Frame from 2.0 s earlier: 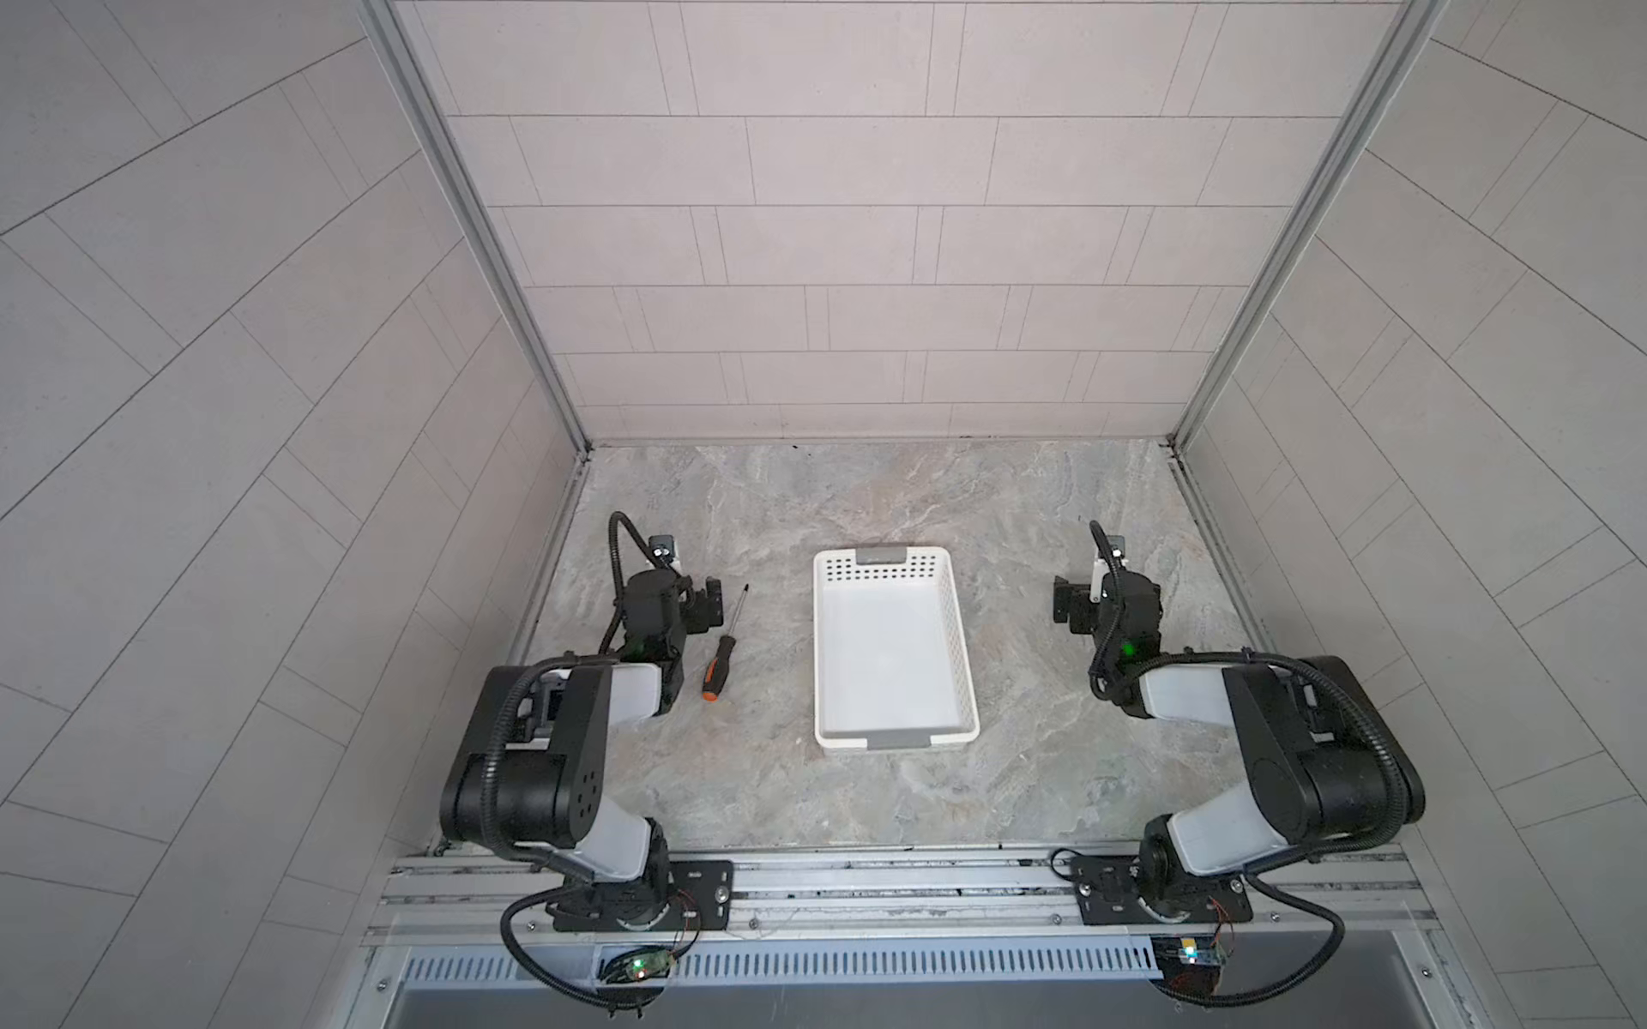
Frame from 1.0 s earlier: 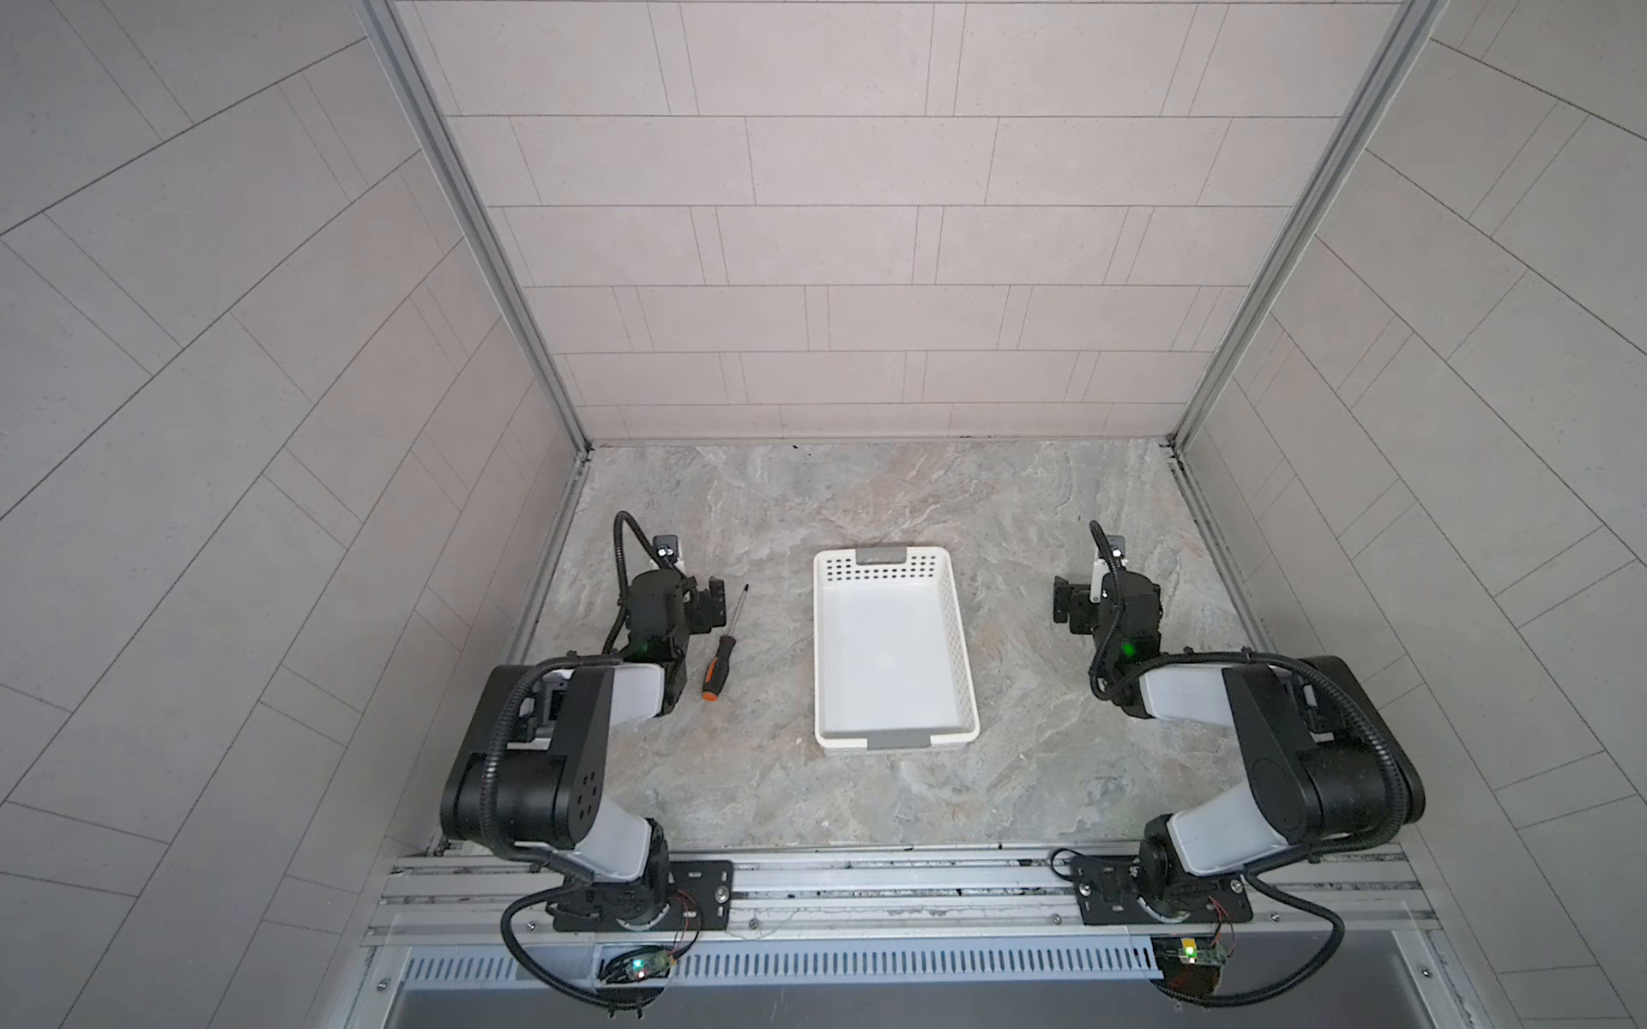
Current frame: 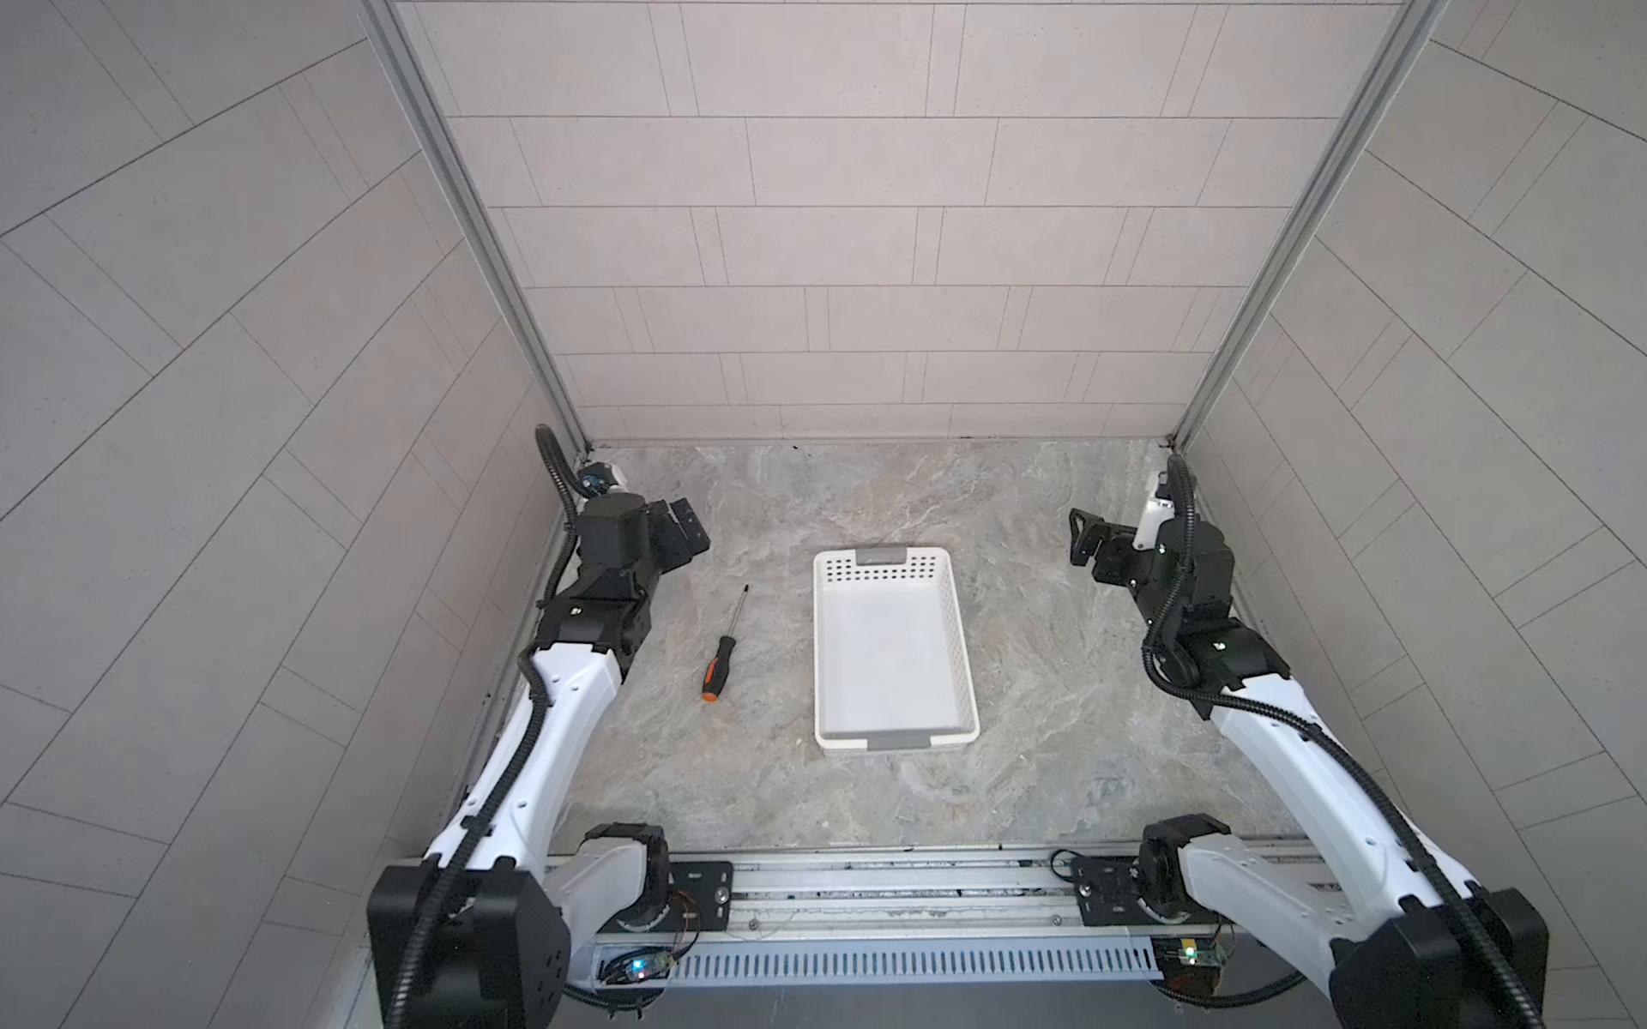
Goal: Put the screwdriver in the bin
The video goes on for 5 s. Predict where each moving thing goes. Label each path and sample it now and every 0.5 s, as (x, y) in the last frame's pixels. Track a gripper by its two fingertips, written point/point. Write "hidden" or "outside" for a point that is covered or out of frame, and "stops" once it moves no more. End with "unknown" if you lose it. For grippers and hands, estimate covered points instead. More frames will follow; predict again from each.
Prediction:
left gripper: (594, 525)/(684, 502) (643, 538)/(731, 538) (656, 643)/(731, 651) (669, 651)/(739, 659) (680, 660)/(747, 667) (687, 665)/(747, 671) (695, 666)/(742, 671) (710, 666)/(735, 669) (713, 660)/(733, 663) (713, 654)/(733, 657) (712, 645)/(732, 648)
right gripper: (1076, 512)/(1171, 530) (1032, 561)/(1135, 563) (1027, 584)/(1130, 584) stops

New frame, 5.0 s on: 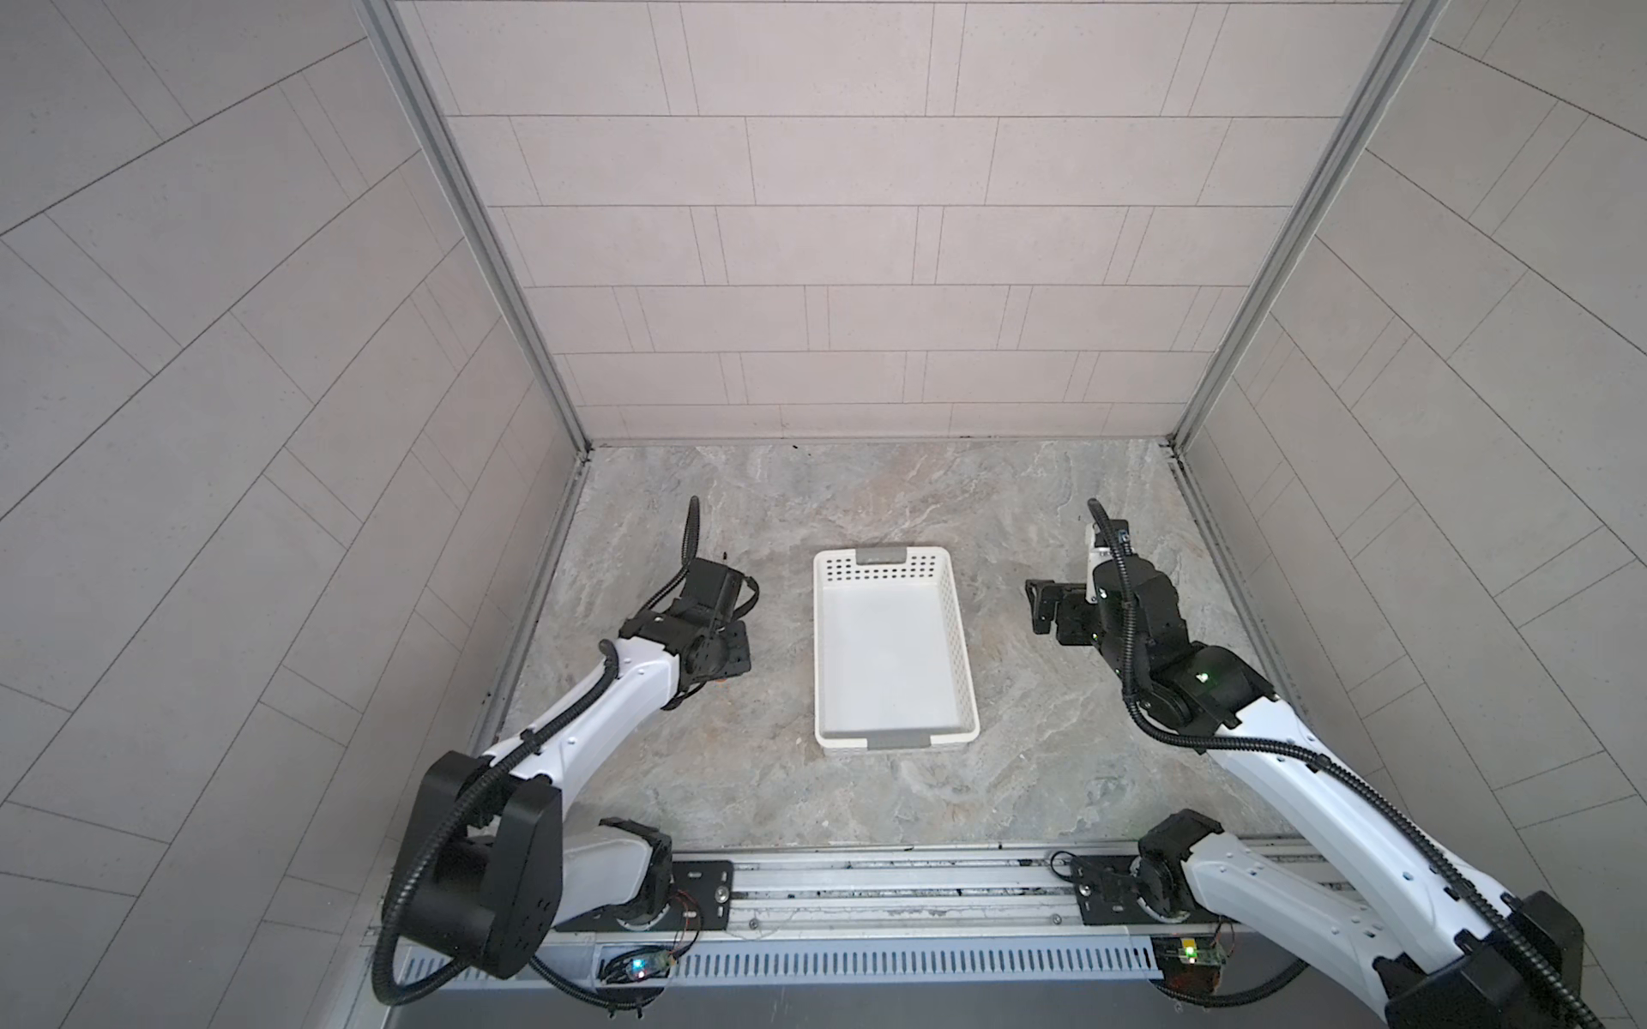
black and orange screwdriver: (721, 625) (744, 612) (764, 610) (785, 605) (857, 612) hidden hidden hidden hidden (911, 669) (911, 669)
left gripper: (710, 646)/(731, 648) (731, 638)/(751, 641) (749, 638)/(769, 643) (767, 633)/(787, 638) (839, 638)/(860, 646) (867, 653)/(888, 661) (885, 666)/(906, 674) (894, 674)/(918, 683) (888, 674)/(929, 687) (851, 577)/(940, 610) (750, 537)/(852, 556)

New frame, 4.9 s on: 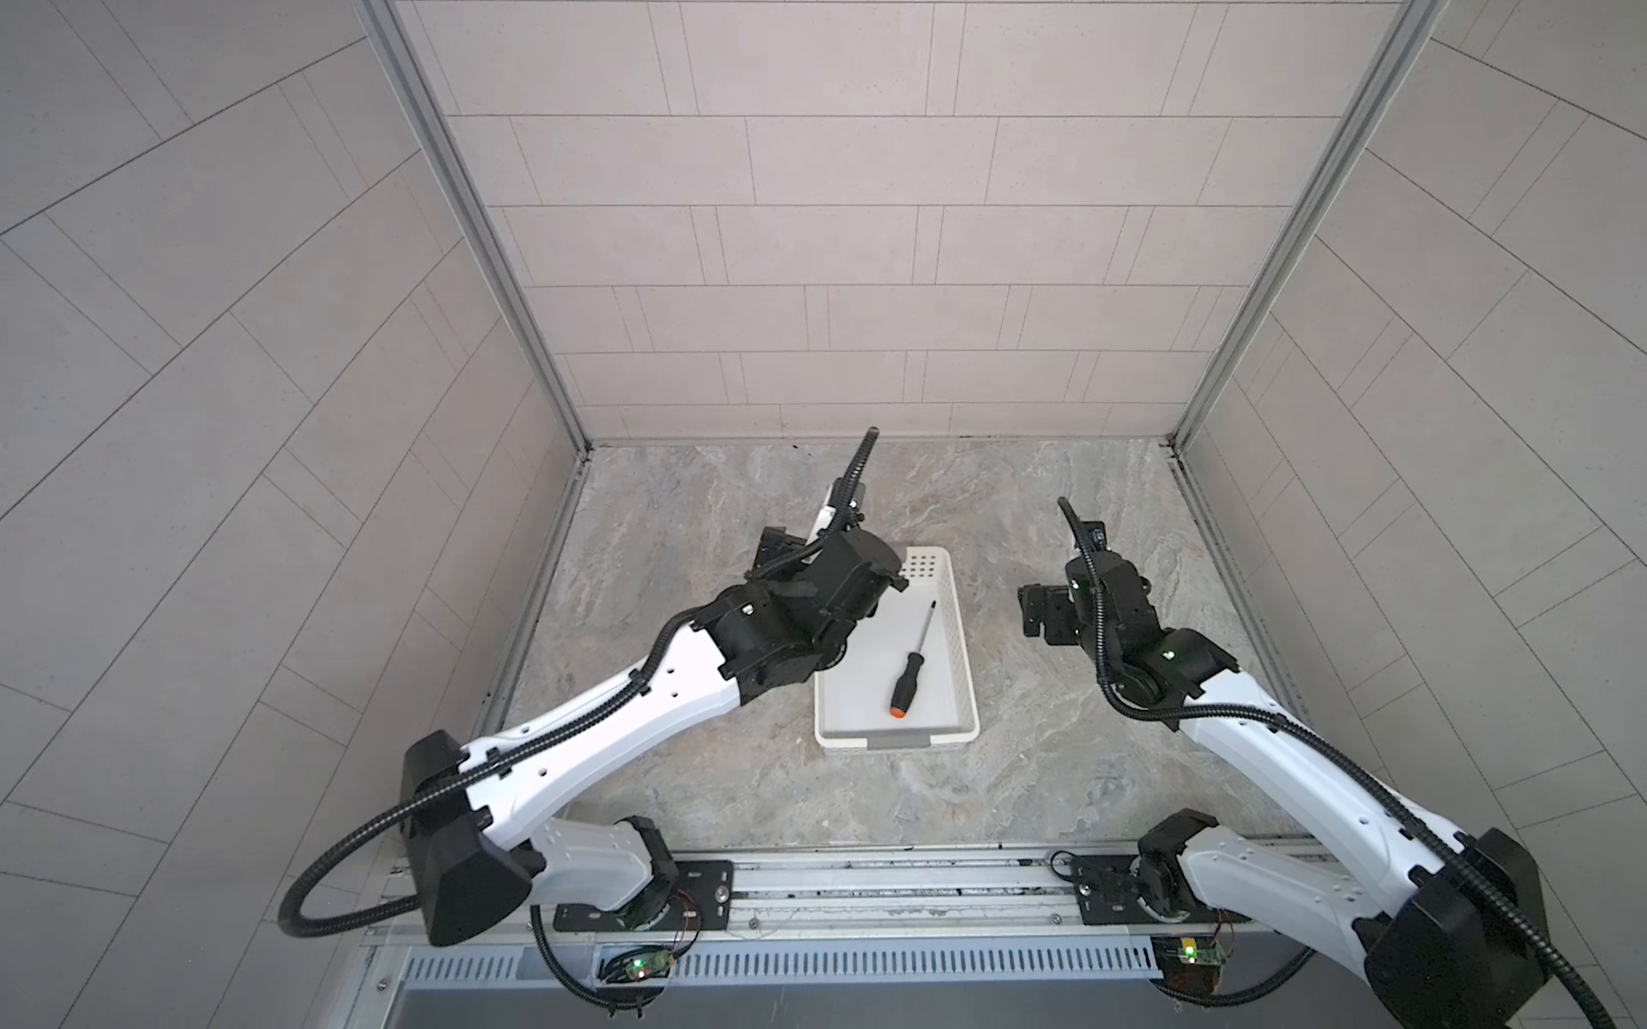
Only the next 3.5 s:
left gripper: (772, 533)/(875, 556) (661, 556)/(762, 556) (610, 569)/(703, 561) (605, 576)/(697, 566) (582, 589)/(672, 563) (589, 604)/(676, 584) (624, 593)/(699, 586) (638, 584)/(713, 579)
right gripper: (1022, 589)/(1117, 587) (1032, 589)/(1132, 592) (1040, 584)/(1143, 592) (1040, 589)/(1140, 597) (1053, 581)/(1148, 576) stops

